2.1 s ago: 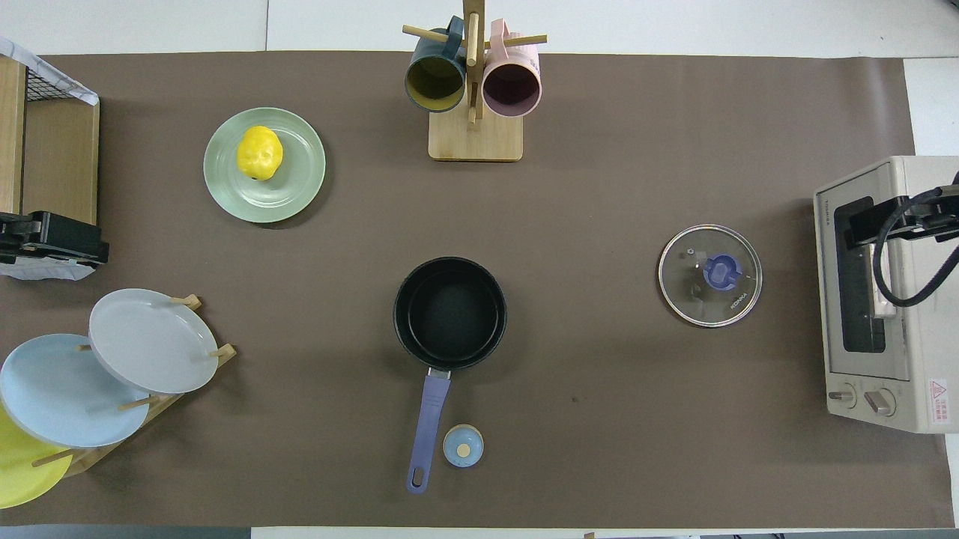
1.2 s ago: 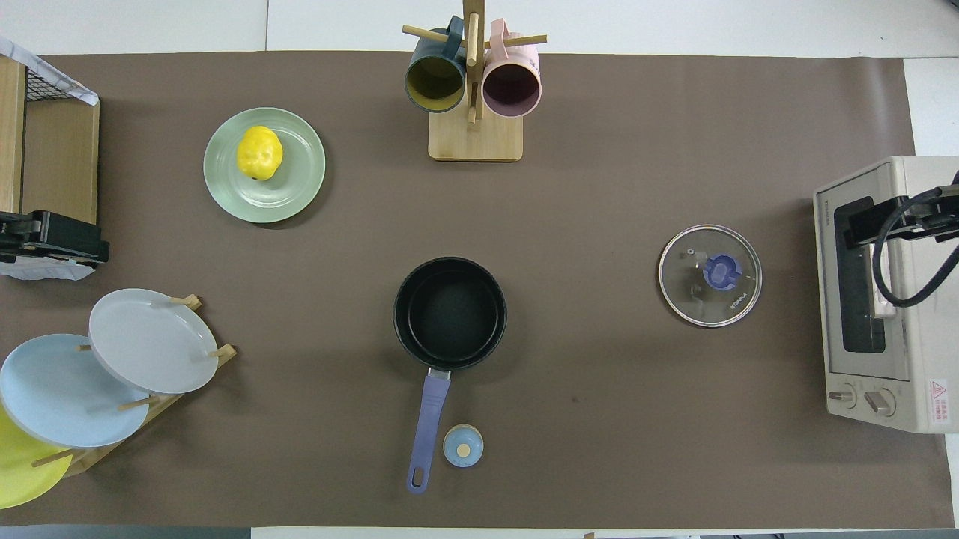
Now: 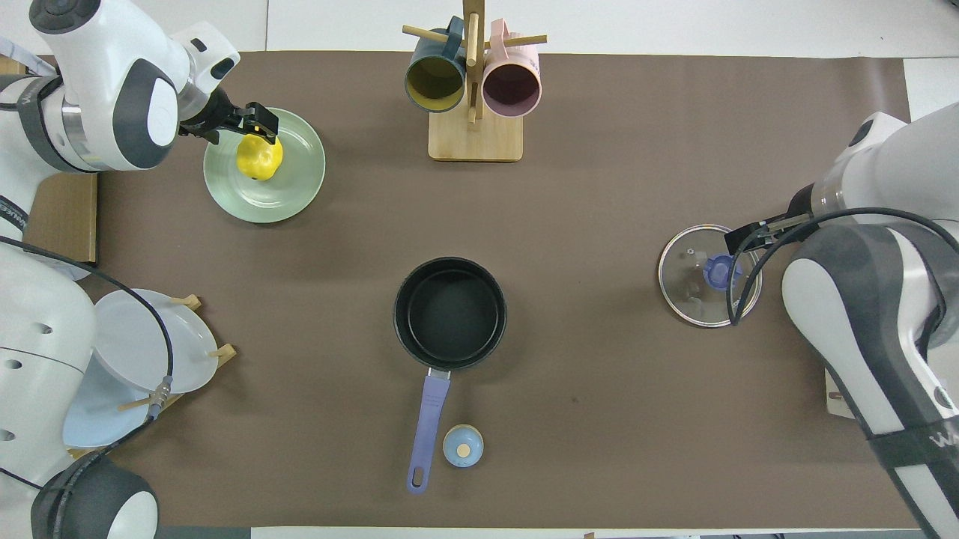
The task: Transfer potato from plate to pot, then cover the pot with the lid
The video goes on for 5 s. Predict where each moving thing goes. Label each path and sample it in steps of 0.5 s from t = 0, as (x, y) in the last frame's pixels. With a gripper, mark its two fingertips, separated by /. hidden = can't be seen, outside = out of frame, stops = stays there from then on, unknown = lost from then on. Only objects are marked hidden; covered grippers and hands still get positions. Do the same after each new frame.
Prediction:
yellow potato: (259, 153) (259, 153) (259, 152) (259, 151) (300, 201) (419, 290) (451, 317) (453, 323) hidden hidden (458, 329)
glass lid with blue knob: (710, 275) (710, 275) (710, 275) (710, 275) (710, 273) (702, 262) (662, 249) (639, 250) (625, 250) (611, 253) (582, 258)
robot's left gripper: (268, 134)/(216, 135) (277, 144)/(225, 142) (268, 149)/(235, 147) (269, 133)/(233, 135) (335, 205)/(289, 213) (446, 288)/(407, 294) (466, 306)/(429, 310) (468, 315)/(433, 318) (473, 326)/(439, 328) (484, 322)/(431, 325) (444, 286)/(382, 292)
robot's right gripper: (802, 230)/(738, 245) (755, 248)/(700, 262) (750, 260)/(696, 272) (747, 266)/(695, 278) (737, 268)/(701, 276) (730, 241)/(692, 251) (689, 238)/(648, 248) (666, 239)/(624, 248) (657, 239)/(616, 247) (642, 244)/(601, 253) (610, 248)/(568, 257)

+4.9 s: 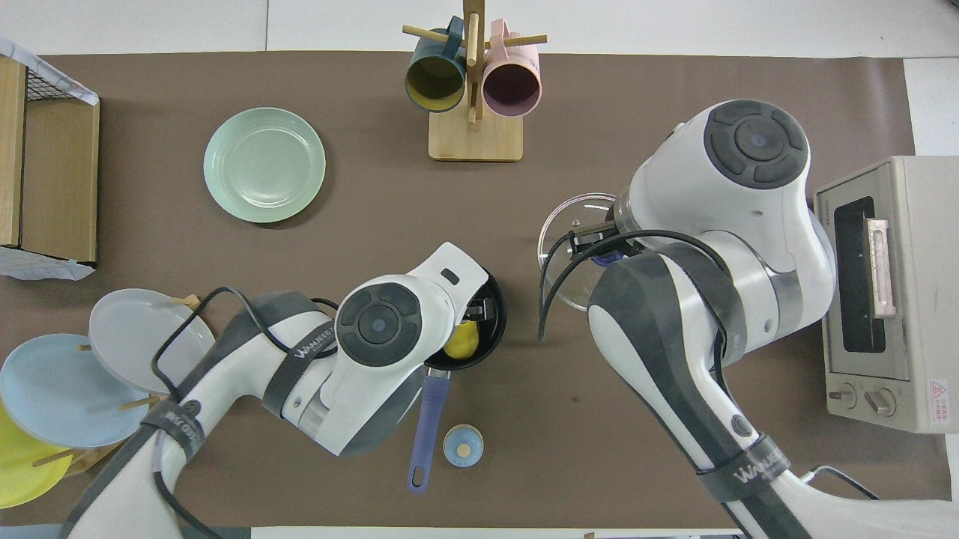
glass lid with blue knob: (598, 253) (551, 266) hidden (451, 310) stops
robot's left gripper: (471, 305)/(414, 310) (304, 254)/(229, 259) (189, 272)/(114, 267) (154, 263)/(76, 261) (110, 240)/(24, 239) (116, 252)/(33, 250) (112, 235)/(28, 237) (113, 235)/(30, 236) (117, 235)/(34, 237) (127, 245)/(45, 246) (126, 247)/(45, 249)
robot's right gripper: (627, 244)/(585, 252) (544, 274)/(501, 280) (480, 312)/(439, 317) (468, 314)/(427, 319) (469, 308)/(428, 314) (473, 301)/(425, 309) (535, 262)/(469, 268) (672, 246)/(592, 248) (828, 250)/(739, 251) (862, 250)/(773, 253) (871, 248)/(782, 250)

